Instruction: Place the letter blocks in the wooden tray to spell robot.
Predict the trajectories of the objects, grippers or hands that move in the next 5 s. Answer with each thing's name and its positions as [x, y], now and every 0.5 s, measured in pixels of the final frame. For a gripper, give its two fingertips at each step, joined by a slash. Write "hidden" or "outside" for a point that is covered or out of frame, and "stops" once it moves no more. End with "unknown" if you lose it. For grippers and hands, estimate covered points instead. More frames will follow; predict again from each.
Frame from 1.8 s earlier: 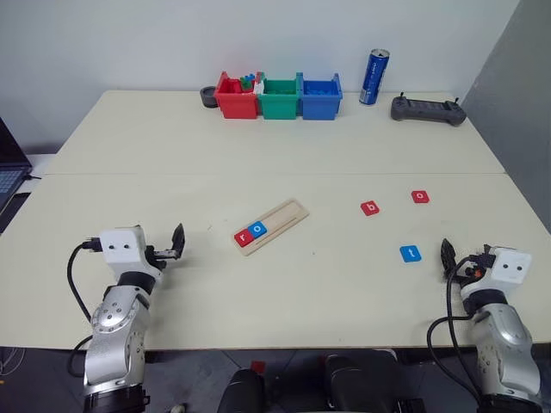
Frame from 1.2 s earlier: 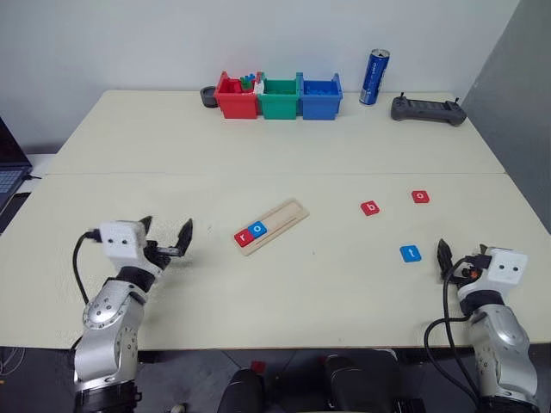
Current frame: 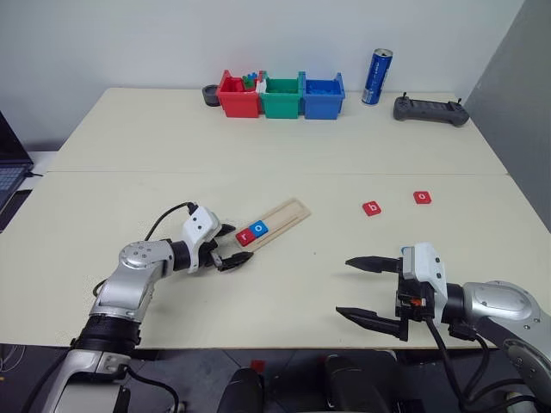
wooden tray: [272, 226] [276, 226] [287, 249] [306, 276] [310, 281] stops
red letter r block: [245, 237] [250, 237] [257, 253] [273, 272] [276, 276] stops
blue letter o block: [258, 229] [265, 229] [276, 247] [294, 271] [298, 276] stops
left gripper: [236, 228]/[254, 253] [245, 228]/[261, 251] [255, 242]/[264, 271] [275, 260]/[275, 293] [279, 263]/[276, 299] [277, 262]/[273, 301] [252, 246]/[254, 283] [235, 239]/[244, 276] [237, 231]/[249, 269] [243, 226]/[256, 264] [249, 221]/[262, 259]
right gripper: [336, 308]/[345, 262] [333, 304]/[342, 257] [350, 295]/[358, 249] [366, 313]/[372, 264] [370, 315]/[376, 266] [371, 310]/[378, 262] [368, 280]/[383, 240] [377, 242]/[402, 220] [398, 231]/[429, 211] [397, 231]/[428, 210] [390, 231]/[420, 209]

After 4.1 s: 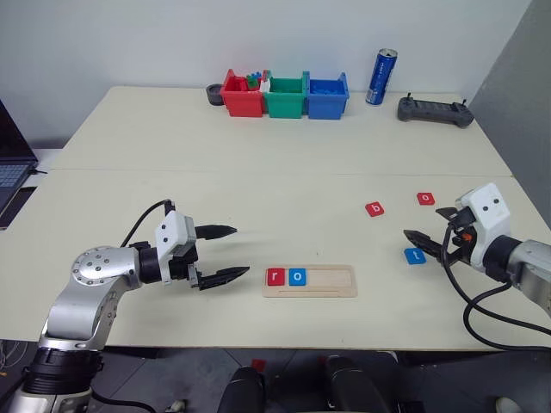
red letter b block: [375, 209] [373, 209] [372, 208] [371, 208] [371, 208] [368, 210] [378, 273] stops
left gripper: [238, 230]/[251, 268] [244, 225]/[257, 263] [250, 220]/[263, 258] [249, 227]/[262, 265] [247, 234]/[258, 273] [249, 252]/[250, 298] [258, 255]/[257, 300] [257, 254]/[255, 298] [257, 254]/[254, 298] [259, 253]/[258, 296] [260, 254]/[259, 299]
right gripper: [403, 231]/[435, 210] [395, 231]/[427, 210] [388, 231]/[418, 209] [358, 219]/[387, 203] [350, 214]/[377, 197] [362, 215]/[375, 204] [369, 279]/[387, 269] [368, 275]/[392, 269] [369, 251]/[402, 231] [375, 282]/[389, 251] [376, 288]/[380, 265]

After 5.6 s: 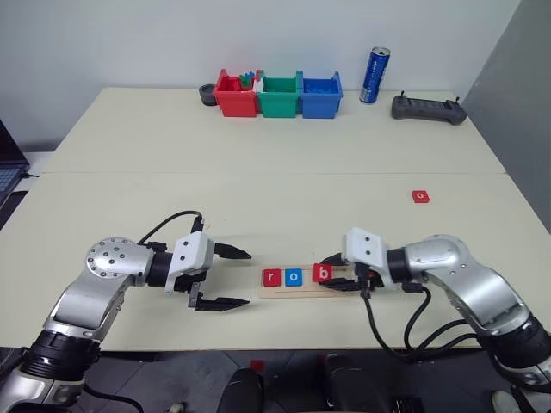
red letter b block: [322, 273] [317, 271] [316, 274] [316, 275] [316, 276] [316, 277] [316, 278] [316, 278] [313, 278] [305, 277] [300, 276]
right gripper: [319, 283]/[320, 262] [313, 280]/[314, 261] [311, 283]/[313, 257] [309, 284]/[312, 250] [312, 273]/[313, 243] [315, 260]/[316, 255] [315, 266]/[316, 262] [325, 271]/[326, 267] [325, 280]/[326, 277] [313, 281]/[314, 277] [317, 268]/[323, 261]

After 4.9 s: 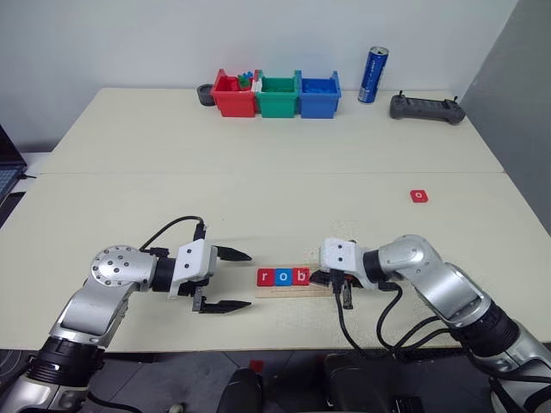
red letter o block: [419, 196] hidden [417, 195] [411, 203] [389, 242] [377, 270] [378, 271] [374, 272] [370, 273] [348, 273] [323, 274]
right gripper: [309, 279]/[310, 275] [351, 225]/[377, 201] [401, 195]/[431, 187] [403, 205]/[422, 200] [381, 245]/[399, 238] [368, 274]/[388, 268] [367, 236]/[408, 231] [358, 251]/[383, 238] [361, 271]/[372, 254] [344, 282]/[347, 263] [320, 284]/[321, 264]

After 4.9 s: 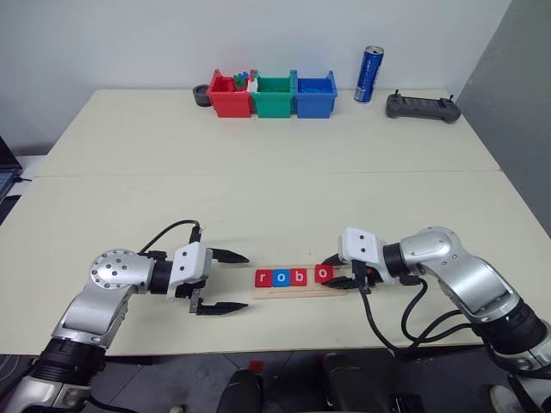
red letter o block: [324, 274] [321, 277] [319, 276] [318, 276] [318, 276] [318, 276] [311, 277] stops
blue letter t block: hidden hidden hidden hidden hidden hidden hidden [409, 259] [410, 259] [400, 260] [380, 262]
left gripper: [250, 261]/[249, 305] [256, 259]/[255, 303] [258, 257]/[258, 302] [260, 256]/[261, 300] [257, 255]/[257, 299] [254, 256]/[255, 299] stops
right gripper: [320, 283]/[322, 263] [319, 287]/[319, 267] [316, 292]/[316, 259] [313, 286]/[313, 245] [329, 279]/[330, 262] [328, 274]/[329, 270] [320, 276]/[321, 272] [333, 263]/[338, 256] [386, 263]/[413, 251] [389, 265]/[414, 253] [372, 267]/[390, 258]

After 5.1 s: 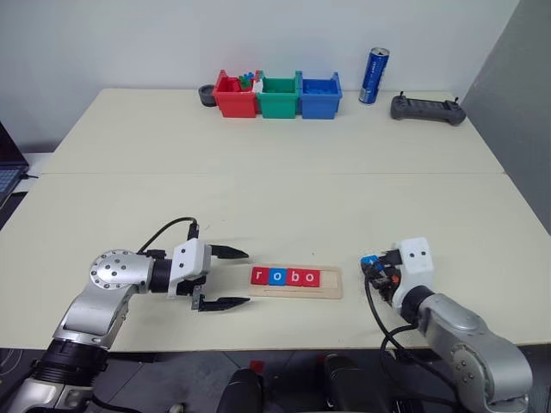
blue letter t block: [371, 262] [371, 265] [371, 265] [371, 266] [360, 270] [341, 279] [336, 278] [331, 277] [329, 277] stops
left gripper: [250, 256]/[251, 299] [257, 253]/[258, 297] stops
right gripper: [362, 268]/[381, 258] [354, 253]/[386, 240] [361, 274]/[375, 242] [363, 285]/[367, 253] [356, 279]/[359, 261] [338, 289]/[339, 268] [332, 291]/[334, 263] [327, 293]/[329, 258] [331, 287]/[334, 263] [339, 280]/[340, 277] [334, 280]/[335, 276]

